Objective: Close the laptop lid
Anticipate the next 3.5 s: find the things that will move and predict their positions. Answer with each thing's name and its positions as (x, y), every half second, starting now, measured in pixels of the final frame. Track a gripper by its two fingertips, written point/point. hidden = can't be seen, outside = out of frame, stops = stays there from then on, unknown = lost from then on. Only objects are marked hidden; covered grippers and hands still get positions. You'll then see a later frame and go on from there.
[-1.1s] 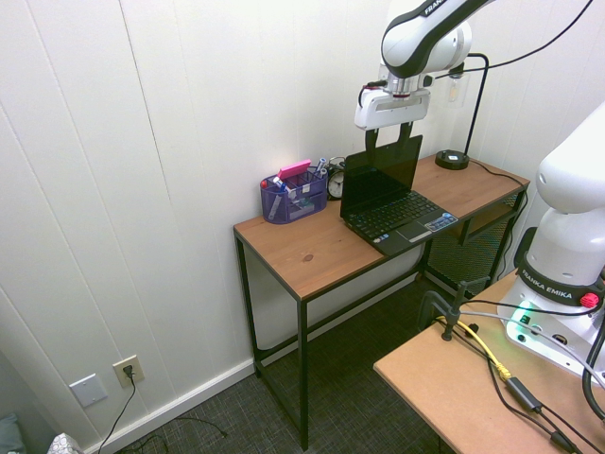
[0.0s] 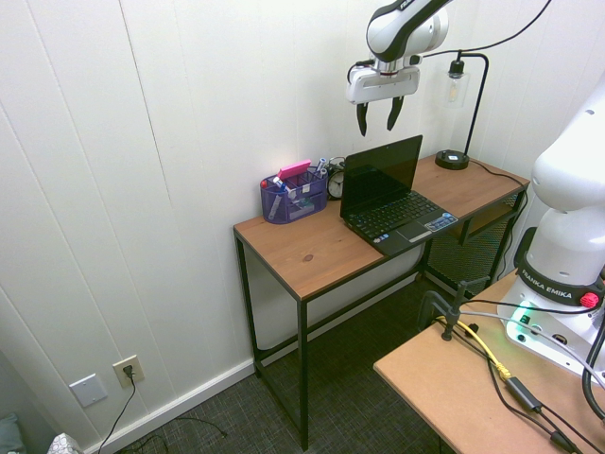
black laptop lid: (380, 174) (380, 174) (380, 174) (380, 174) (385, 178) (393, 189) (401, 208) (402, 218)
robot gripper: (363, 135)/(389, 131) (365, 141)/(381, 139) (367, 148)/(373, 146) (375, 155)/(378, 154) (386, 162)/(389, 161) (393, 180)/(396, 179) (399, 208)/(402, 207) (401, 217)/(403, 216)

